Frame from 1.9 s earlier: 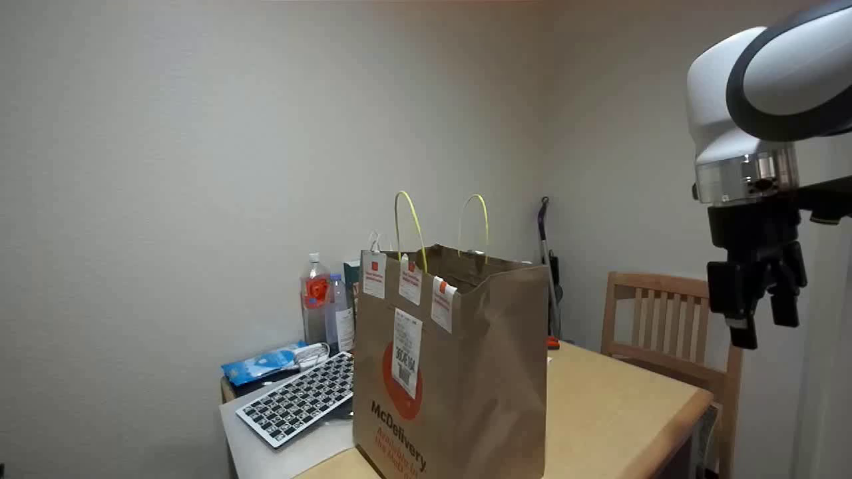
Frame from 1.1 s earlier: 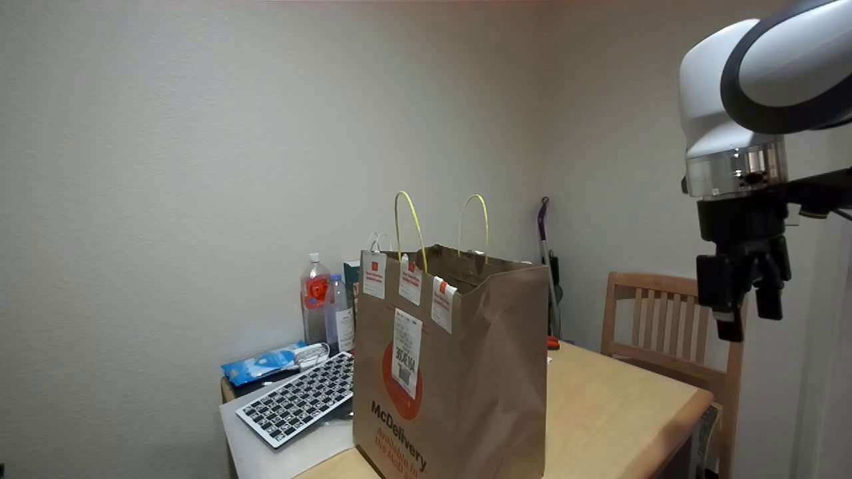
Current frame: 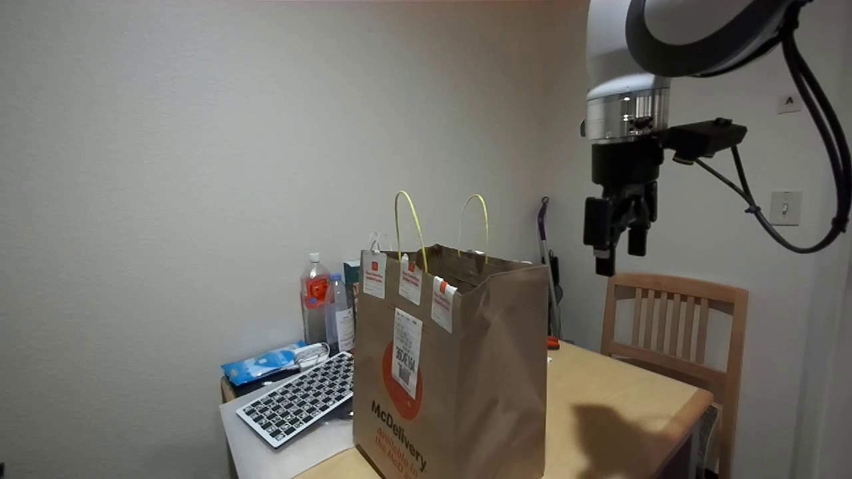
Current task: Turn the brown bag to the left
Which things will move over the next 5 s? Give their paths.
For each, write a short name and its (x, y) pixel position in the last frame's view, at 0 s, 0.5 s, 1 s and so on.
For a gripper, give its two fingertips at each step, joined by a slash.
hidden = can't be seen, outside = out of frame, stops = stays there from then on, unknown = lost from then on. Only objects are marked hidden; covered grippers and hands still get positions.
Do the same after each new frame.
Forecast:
gripper: (636, 255)/(606, 273) (566, 209)/(531, 220) (564, 209)/(528, 221) (544, 209)/(509, 220) (545, 224)/(509, 236) (543, 233)/(507, 245) (533, 252)/(498, 264) (531, 258)/(497, 270) (524, 265)/(506, 272) (525, 261)/(523, 261) (533, 259)/(521, 263)

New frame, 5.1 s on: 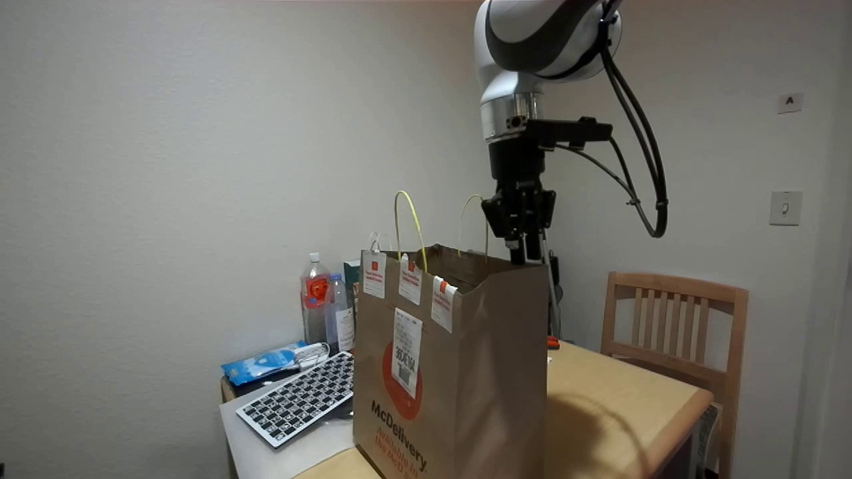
brown McDelivery paper bag: (451, 367) (451, 367) (451, 367) (451, 367) (451, 367) (461, 366) (483, 366) (480, 367) (477, 367) (479, 366) (506, 363)
gripper: (534, 259)/(520, 263) (534, 244)/(502, 255) (532, 254)/(496, 266) (528, 274)/(504, 283) (522, 284)/(517, 286) (553, 284)/(552, 284) (566, 280)/(566, 280) (557, 282)/(557, 282) (512, 281)/(512, 281) (535, 282)/(534, 282) (571, 272)/(571, 272)

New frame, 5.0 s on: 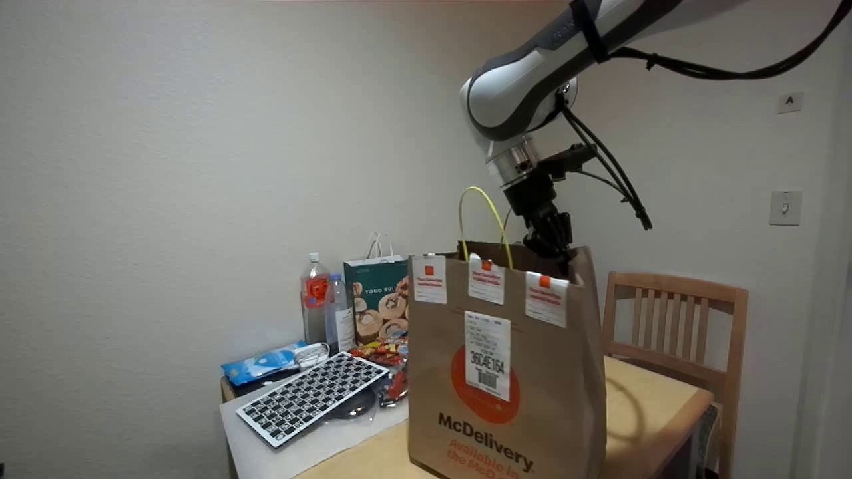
brown McDelivery paper bag: (506, 363) (517, 364) (519, 362) (512, 361) (507, 358) (500, 354) (491, 353) stops
gripper: (571, 272)/(571, 272) (561, 274)/(561, 274) (526, 279)/(526, 279) (513, 272)/(513, 272) (508, 272)/(509, 272) (501, 278)/(501, 278) (494, 274)/(495, 274) (490, 246)/(490, 246) (493, 245)/(499, 253) (477, 219)/(488, 234) (464, 187)/(477, 206)

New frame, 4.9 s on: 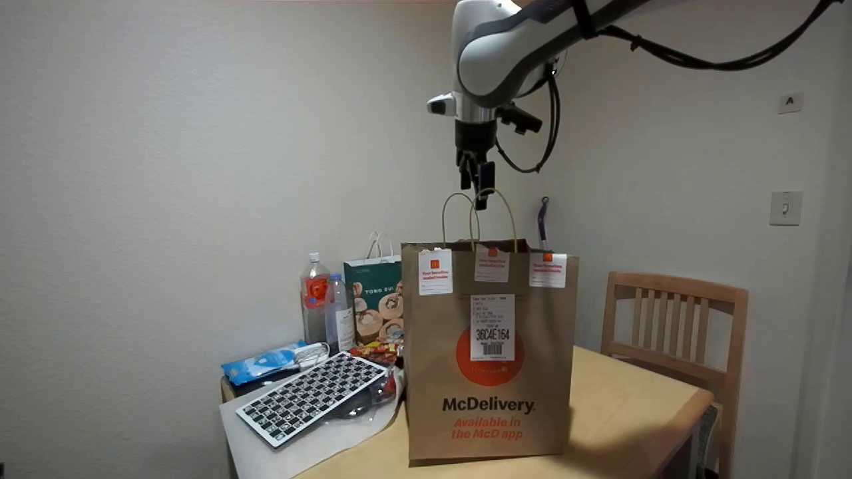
gripper: (467, 189)/(480, 208) (437, 185)/(452, 205) (425, 210)/(442, 229) (426, 217)/(443, 236) (440, 245)/(459, 259) (437, 227)/(456, 243) (422, 210)/(443, 228) (434, 218)/(451, 235) (445, 251)/(459, 266) (446, 271)/(458, 282) (451, 264)/(460, 266)

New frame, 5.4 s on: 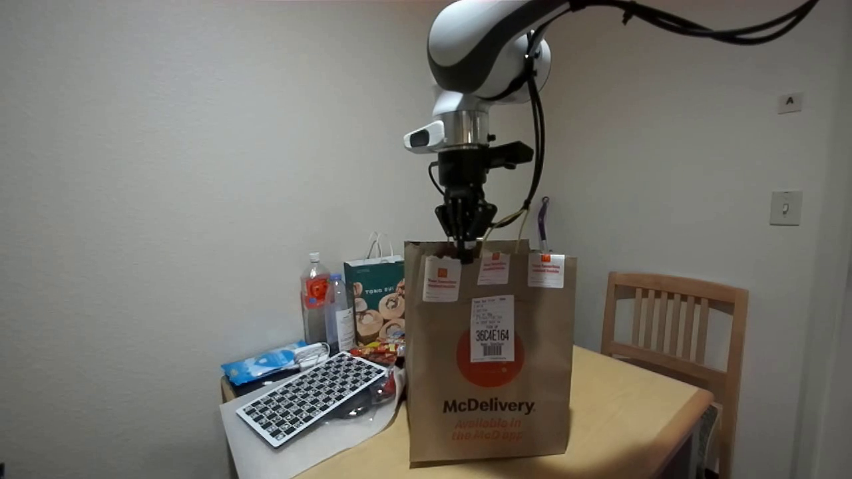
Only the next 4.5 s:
gripper: (466, 263)/(467, 263) (453, 265)/(469, 268) (443, 274)/(469, 281) (442, 287)/(456, 292) (445, 290)/(445, 290) (458, 292)/(458, 292) (484, 286)/(484, 286) (474, 289)/(488, 288) (444, 264)/(477, 264) (425, 222)/(461, 227)

